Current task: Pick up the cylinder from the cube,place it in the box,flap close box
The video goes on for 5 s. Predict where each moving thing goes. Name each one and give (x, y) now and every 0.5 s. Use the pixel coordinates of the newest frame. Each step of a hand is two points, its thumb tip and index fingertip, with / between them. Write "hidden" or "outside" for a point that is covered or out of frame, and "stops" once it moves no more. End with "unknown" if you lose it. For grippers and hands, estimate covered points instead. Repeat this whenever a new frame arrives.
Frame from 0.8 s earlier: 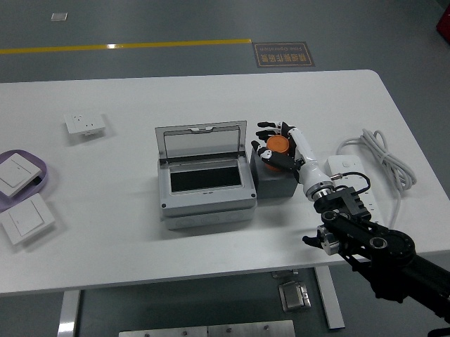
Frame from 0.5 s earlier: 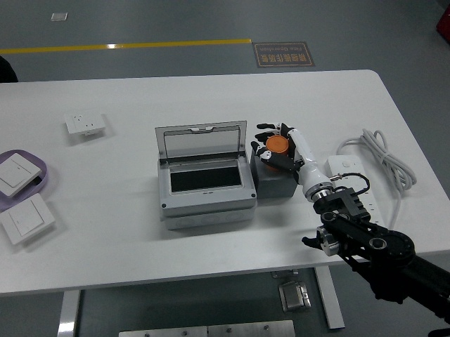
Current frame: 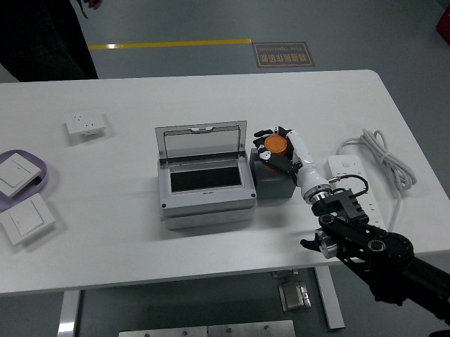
orange cylinder: (275, 152) (282, 137) (219, 126) (203, 157) (200, 172) (203, 177) hidden hidden hidden hidden hidden
transparent hinged box lid: (202, 142) (202, 142) (202, 142) (202, 142) (202, 143) (202, 143) (202, 143) (202, 143) (202, 143) (202, 150) (203, 166)
white and black robot hand: (258, 147)/(254, 142) (267, 129)/(262, 124) (195, 126)/(187, 114) (183, 165)/(176, 147) (184, 183)/(177, 163) (189, 188)/(181, 167) (176, 189)/(173, 163) (157, 176)/(160, 147) (158, 137)/(162, 109) (173, 143)/(177, 117) (178, 169)/(178, 143)
human hand on the left: outside (74, 84)/(62, 93) (141, 88)/(139, 99) (167, 115)/(153, 147) (178, 125)/(158, 166) (178, 125)/(158, 166) (177, 125)/(157, 166) (177, 125)/(157, 166) (179, 125)/(157, 166) (179, 126)/(158, 166) (164, 113)/(150, 146)
human hand on the right: (86, 2)/(94, 8) (209, 40)/(212, 46) (229, 97)/(260, 119) (226, 115)/(252, 145) (227, 123)/(248, 154) (229, 122)/(248, 154) (230, 122)/(248, 155) (229, 122)/(248, 155) (230, 121)/(249, 155) (229, 121)/(250, 153) (223, 114)/(242, 139)

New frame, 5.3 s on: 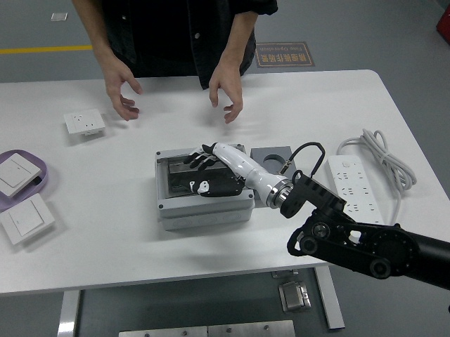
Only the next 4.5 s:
white and black robot hand: (191, 185)/(184, 162) (207, 125)/(209, 106) (279, 95)/(282, 83) (331, 77)/(335, 65) (355, 65)/(360, 52) (357, 58)/(363, 44) (356, 60)/(362, 47) (359, 62)/(364, 51) (365, 62)/(371, 51) (371, 62)/(378, 51)
human hand on the left: (140, 92)/(136, 117) (84, 61)/(84, 77) outside outside outside outside outside outside outside outside

